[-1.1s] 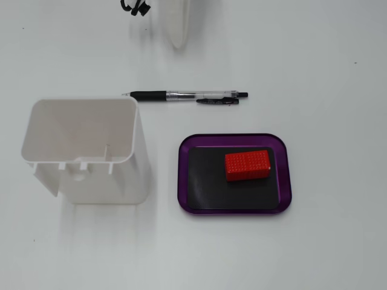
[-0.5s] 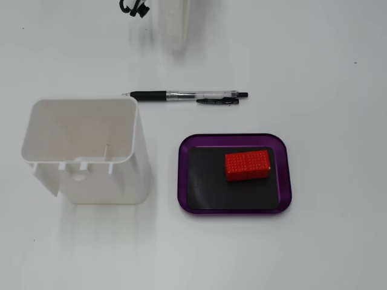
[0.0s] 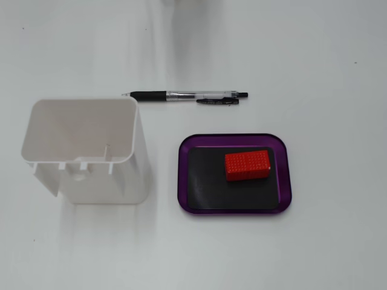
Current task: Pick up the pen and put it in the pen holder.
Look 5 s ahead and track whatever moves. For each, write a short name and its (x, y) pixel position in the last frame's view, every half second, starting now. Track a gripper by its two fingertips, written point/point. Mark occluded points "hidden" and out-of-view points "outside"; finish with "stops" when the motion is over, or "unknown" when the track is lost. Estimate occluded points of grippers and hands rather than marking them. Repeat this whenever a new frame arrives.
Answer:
black and clear pen: (185, 96) (185, 96) (185, 96) (185, 96) (186, 89) (187, 84) (245, 89) (341, 98) (379, 102) (379, 102) hidden
white robot gripper: (169, 4)/(171, 2) (195, 83)/(195, 74) (195, 104)/(195, 86) (202, 113)/(201, 89) (219, 99)/(218, 82) (221, 87)/(221, 75) (223, 68)/(224, 58) (227, 42)/(228, 36) (232, 50)/(231, 45) (227, 61)/(225, 57) (220, 59)/(218, 55)

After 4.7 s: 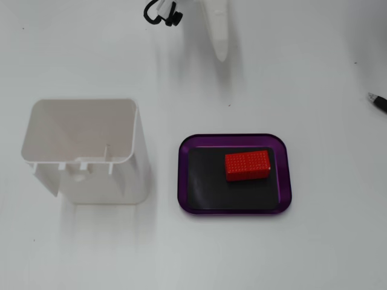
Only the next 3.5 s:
black and clear pen: (379, 102) hidden hidden (229, 91) stops
white robot gripper: (222, 60)/(220, 57) (219, 57)/(217, 54) (205, 59)/(204, 55) (191, 61)/(191, 57) (269, 44)/(258, 40) (253, 101)/(249, 78) (238, 109)/(238, 87) (232, 99)/(232, 86)

